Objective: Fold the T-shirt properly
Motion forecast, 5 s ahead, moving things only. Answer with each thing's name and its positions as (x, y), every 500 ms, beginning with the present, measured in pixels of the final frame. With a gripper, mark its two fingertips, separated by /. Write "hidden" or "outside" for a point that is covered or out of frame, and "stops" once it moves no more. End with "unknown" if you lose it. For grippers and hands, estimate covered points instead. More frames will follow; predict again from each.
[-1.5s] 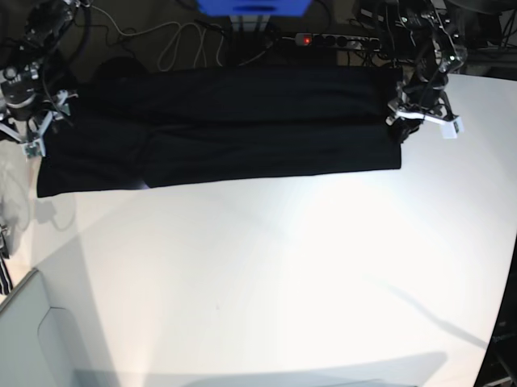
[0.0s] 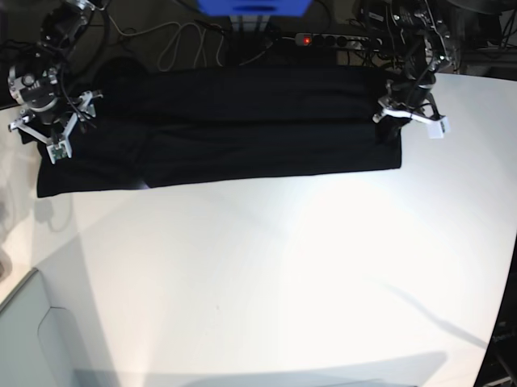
black T-shirt with sun print: (221, 127) (230, 129) (241, 133) (231, 135) (206, 134) (193, 134) (187, 134) stops
robot's left gripper: (395, 128)/(392, 129) (405, 140)/(403, 141) (428, 151)/(426, 152) (404, 163)/(402, 164) (322, 169)/(319, 170) (262, 166)/(259, 165) (228, 168)/(225, 168) (220, 162)/(217, 161) (232, 186)/(212, 180) (246, 155)/(226, 149) (199, 139)/(183, 128)
robot's right gripper: (75, 137)/(44, 144) (75, 150)/(61, 153) (80, 151)/(74, 152) (88, 155)/(83, 156) (91, 158)/(86, 159) (91, 160)/(85, 161) (91, 160)/(85, 161) (91, 160)/(85, 161) (91, 160)/(85, 162) (88, 177)/(82, 178) (78, 192)/(64, 195)

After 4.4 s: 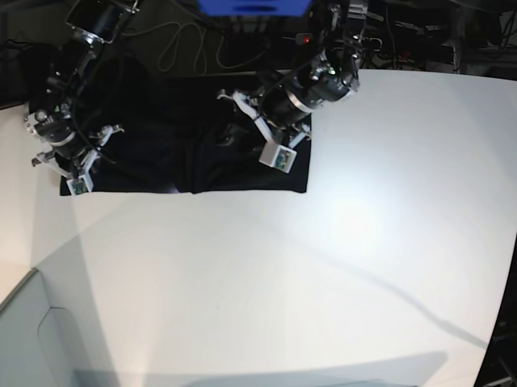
black T-shirt with sun print: (186, 134) (186, 134) (186, 134) (186, 134) (184, 133) (185, 135) (185, 136) (193, 142) (187, 139) stops
robot's left gripper: (250, 153)/(229, 147) (208, 143)/(190, 133) (189, 144)/(173, 132) (318, 189)/(302, 189) (349, 175)/(335, 178) (348, 174)/(334, 177) (347, 166)/(333, 170) (348, 163)/(334, 166) (347, 162)/(333, 166) (344, 158)/(330, 162) (344, 155)/(330, 159)
robot's right gripper: (88, 174)/(83, 176) (76, 189)/(68, 191) (73, 187)/(40, 193) (63, 163)/(33, 164) (56, 155)/(27, 153) (54, 148)/(24, 146) (67, 150)/(39, 147) (78, 163)/(73, 163) (67, 159)/(65, 159) (66, 167)/(64, 167) (78, 164)/(46, 166)

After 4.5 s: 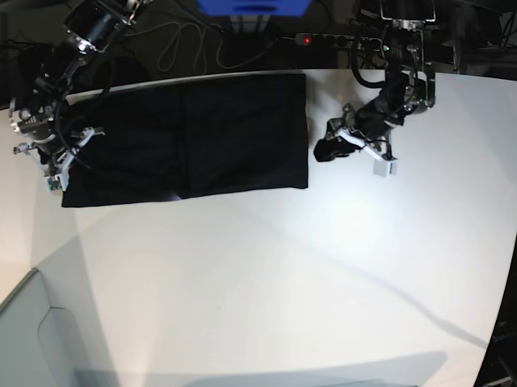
black T-shirt with sun print: (187, 139) (187, 139) (187, 139) (186, 141) (185, 143) (181, 141) (182, 140) (195, 142) (212, 142) (230, 142) (234, 142)
robot's left gripper: (344, 158)/(330, 162) (344, 155)/(330, 159) (343, 153)/(329, 157) (343, 153)/(329, 157) (343, 153)/(329, 157) (339, 154)/(326, 158) (307, 166)/(293, 170) stops
robot's right gripper: (66, 167)/(64, 167) (78, 164)/(46, 166) (72, 170)/(37, 173) (74, 169)/(42, 168) (77, 173)/(58, 171) (70, 170)/(67, 170) (76, 172)/(73, 172) (130, 184)/(127, 185) (231, 184)/(228, 187) (252, 164)/(250, 167) (272, 161)/(270, 164)

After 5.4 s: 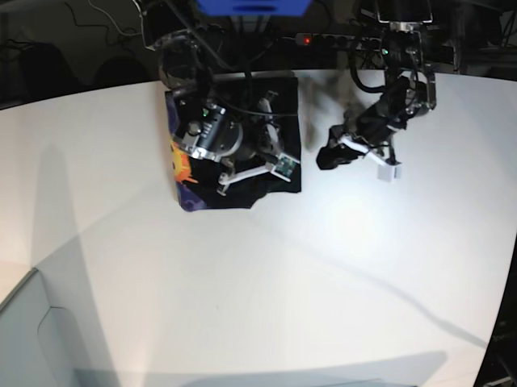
robot's left gripper: (343, 166)/(330, 171) (442, 148)/(432, 158) (446, 146)/(437, 156) (446, 146)/(437, 156) (446, 145)/(437, 155) (446, 146)/(436, 155) (447, 151)/(437, 160) (447, 151)/(437, 160) (447, 148)/(437, 158) stops
robot's right gripper: (276, 158)/(268, 169) (267, 178)/(239, 208) (239, 156)/(211, 182) (274, 129)/(254, 163) (241, 163)/(216, 193) (241, 132)/(218, 160) (273, 104)/(257, 139) (258, 128)/(238, 163) (270, 119)/(251, 150) (295, 102)/(281, 138) (261, 166)/(237, 193)

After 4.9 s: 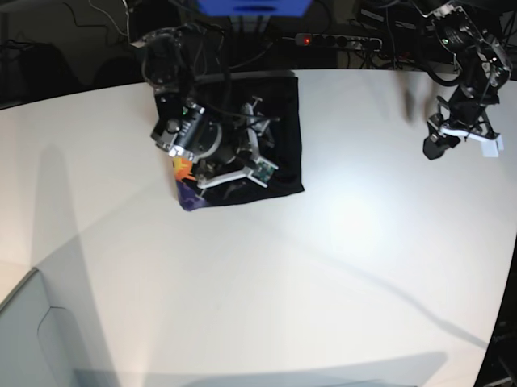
black T-shirt with sun print: (235, 142) (236, 141) (243, 139) (248, 139) (249, 139) (249, 139) (249, 139) (249, 139) (249, 141) (244, 147) (228, 160)
robot's left gripper: (449, 148)/(439, 157) (448, 144)/(438, 153) (448, 143)/(438, 152) (409, 145)/(395, 156) (355, 135)/(337, 145) (324, 132)/(307, 142) (332, 133)/(314, 141) (322, 131)/(306, 140) (316, 131)/(311, 134) (303, 151)/(300, 151) (265, 214)/(263, 211)
robot's right gripper: (267, 157)/(244, 187) (284, 143)/(263, 170) (320, 129)/(303, 161) (275, 168)/(248, 197) (255, 169)/(229, 197) (255, 169)/(229, 198) (242, 171)/(215, 199) (241, 170)/(215, 198) (242, 171)/(215, 198) (185, 197)/(152, 217) (88, 181)/(54, 183)

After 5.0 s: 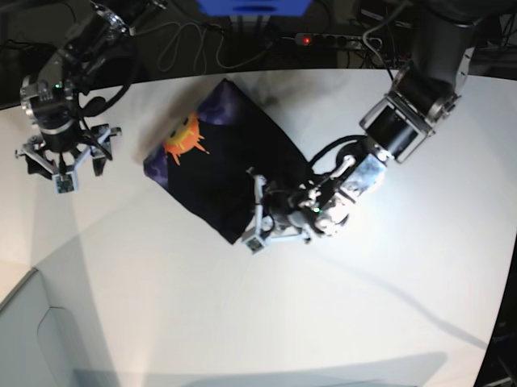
black T-shirt with sun print: (228, 160) (191, 159) (192, 160) (192, 161) (193, 161) (194, 161) (198, 164) (205, 166) stops
robot's left gripper: (265, 214)/(263, 211) (204, 224)/(203, 220) (201, 264)/(190, 230) (291, 337)/(260, 311) (299, 261)/(269, 234) (413, 222)/(379, 212) (454, 179)/(421, 176) (452, 159)/(445, 159) (460, 130)/(460, 130) (446, 95)/(446, 95) (451, 74)/(451, 74)
robot's right gripper: (88, 181)/(54, 183) (59, 165)/(26, 163) (65, 165)/(32, 163) (71, 156)/(38, 154) (93, 166)/(61, 165) (99, 142)/(98, 142) (109, 136)/(108, 136) (124, 135)/(123, 135) (119, 145)/(118, 146) (210, 127)/(209, 128) (213, 125)/(212, 125)

